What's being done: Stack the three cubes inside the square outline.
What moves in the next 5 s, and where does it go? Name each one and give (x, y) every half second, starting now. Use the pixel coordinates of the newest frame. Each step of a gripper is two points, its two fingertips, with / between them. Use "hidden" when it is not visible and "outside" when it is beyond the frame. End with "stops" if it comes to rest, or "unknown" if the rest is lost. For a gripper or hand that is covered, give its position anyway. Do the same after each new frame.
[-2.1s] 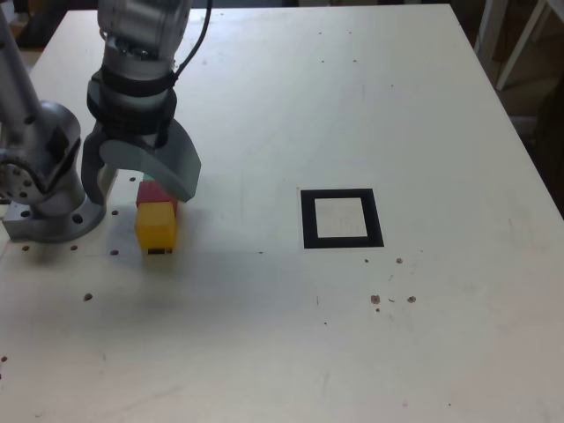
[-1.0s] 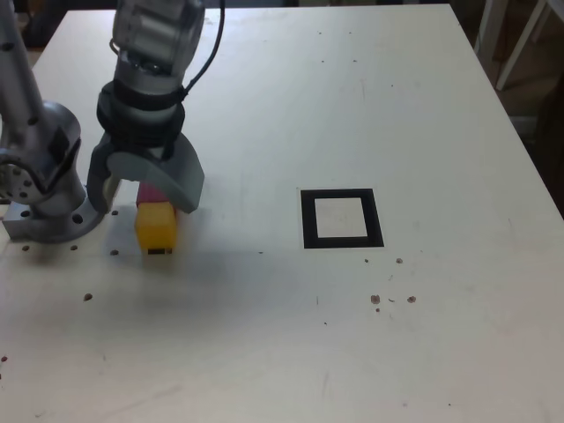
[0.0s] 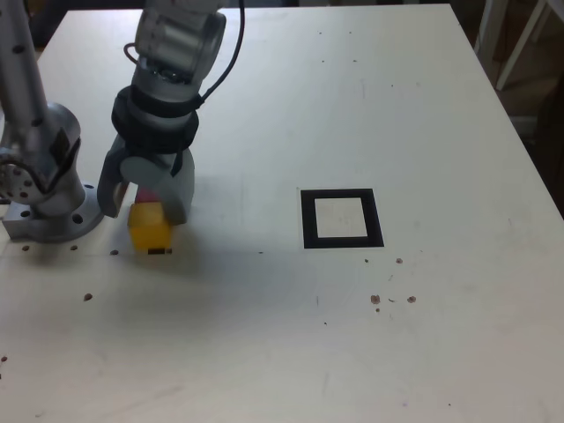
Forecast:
red cube: (152, 204) (138, 203) (137, 200) (161, 191) (232, 194) (302, 197) (335, 201) (340, 207) (340, 210) (345, 212) (345, 212)
yellow cube: (150, 226) (134, 226) (133, 223) (160, 214) (230, 219) (301, 224) (335, 227) (339, 232) (339, 236) (345, 238) (345, 238)
gripper: (155, 220)/(124, 210) (146, 218)/(119, 208) (145, 216)/(118, 206) (170, 203)/(141, 193) (243, 199)/(213, 190) (318, 213)/(290, 204) (350, 215)/(322, 207) (350, 220)/(325, 211) (349, 225)/(324, 217) (397, 239)/(325, 213) (402, 225)/(325, 199)

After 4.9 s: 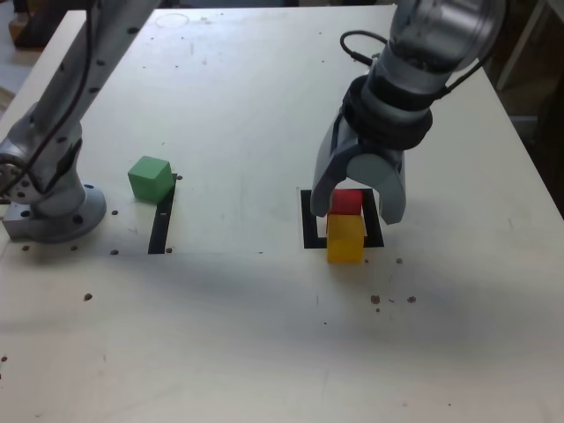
yellow cube: (345, 238) (345, 238) (345, 238) (345, 238) (345, 240) (335, 224) (334, 188) (342, 177) (350, 185) (354, 189) (354, 189)
gripper: (401, 229)/(327, 203) (402, 237)/(318, 212) (385, 270)/(311, 245) (365, 276)/(318, 261) (345, 272)/(320, 264) (346, 268)/(320, 260) (340, 213)/(312, 206) (353, 209)/(326, 202) (394, 223)/(327, 204) (402, 224)/(322, 202) (369, 179)/(285, 160)

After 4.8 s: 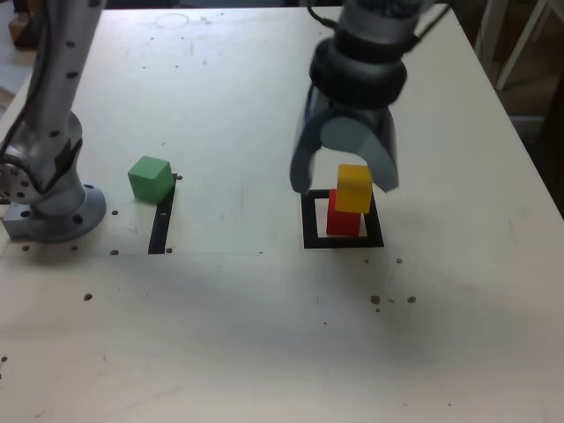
green cube: (151, 180) (151, 180) (151, 180) (151, 180) (151, 180) (149, 180) (148, 180) (176, 168) (238, 137) (306, 117) (339, 128)
gripper: (392, 201)/(309, 180) (294, 157)/(213, 135) (205, 158)/(129, 131) (196, 170)/(125, 144) (195, 188)/(132, 164) (171, 186)/(133, 173) (158, 182)/(134, 174) (182, 174)/(158, 166) (238, 138)/(212, 128) (330, 114)/(302, 107) (357, 130)/(329, 123)

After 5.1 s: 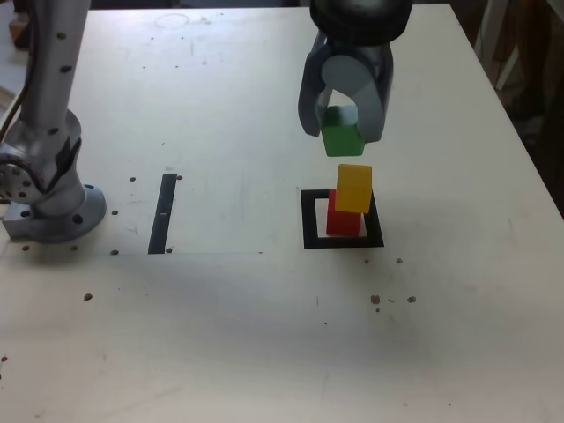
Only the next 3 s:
green cube: (343, 131) (345, 153) (351, 158) stops
gripper: (360, 135)/(331, 127) (362, 158)/(334, 149) (399, 168)/(337, 147) (411, 178)/(332, 149) (358, 134)/(274, 109) (252, 143)/(172, 118) (201, 206)/(125, 186)

